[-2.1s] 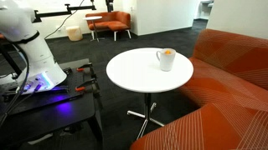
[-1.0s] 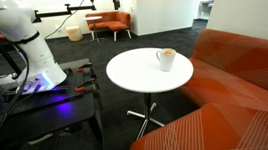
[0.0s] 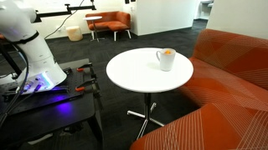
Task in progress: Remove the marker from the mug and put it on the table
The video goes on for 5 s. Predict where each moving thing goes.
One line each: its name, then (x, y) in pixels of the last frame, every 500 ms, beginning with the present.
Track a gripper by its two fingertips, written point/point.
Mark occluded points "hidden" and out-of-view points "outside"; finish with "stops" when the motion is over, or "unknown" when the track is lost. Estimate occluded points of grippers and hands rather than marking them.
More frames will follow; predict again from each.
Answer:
gripper: (134, 1)/(128, 3) (136, 2)/(129, 3) (138, 4)/(128, 2) (139, 4)/(126, 1) (133, 7)/(119, 1) (133, 8)/(119, 2) (140, 8)/(126, 4) (146, 11)/(131, 8) (155, 12)/(139, 10) (162, 15)/(146, 14) (162, 17)/(146, 16)

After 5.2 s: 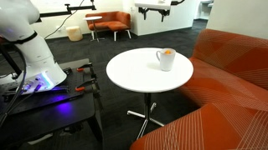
gripper: (162, 21)/(146, 19) (169, 28)/(152, 27) (173, 35)/(157, 35) (172, 41)/(156, 40) (171, 42)/(156, 41) (170, 43)/(156, 43) (170, 46)/(159, 46) (172, 50)/(161, 49) (172, 51)/(163, 50) (171, 53)/(163, 52) (170, 54)/(163, 54)

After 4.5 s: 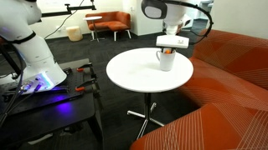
orange marker: (167, 60) (167, 60) (167, 59) (167, 59) (169, 55) (170, 49) (172, 42) (168, 32) (159, 26) (147, 26) (139, 30)
gripper: (171, 53)/(163, 52) (170, 54)/(163, 54) (170, 55)/(164, 55) (170, 55)/(167, 55) (171, 54)/(168, 53) (174, 47)/(171, 47) (175, 37)/(172, 37) (172, 25)/(169, 25) (161, 20)/(158, 21) (148, 23)/(146, 23) (140, 26)/(137, 27)

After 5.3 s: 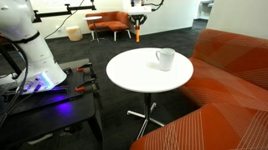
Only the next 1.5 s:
orange marker: (137, 32) (139, 37) (143, 46) (146, 56)
gripper: (139, 29)/(137, 29) (141, 35)/(139, 35) (145, 40)/(143, 40) (150, 40)/(142, 40)

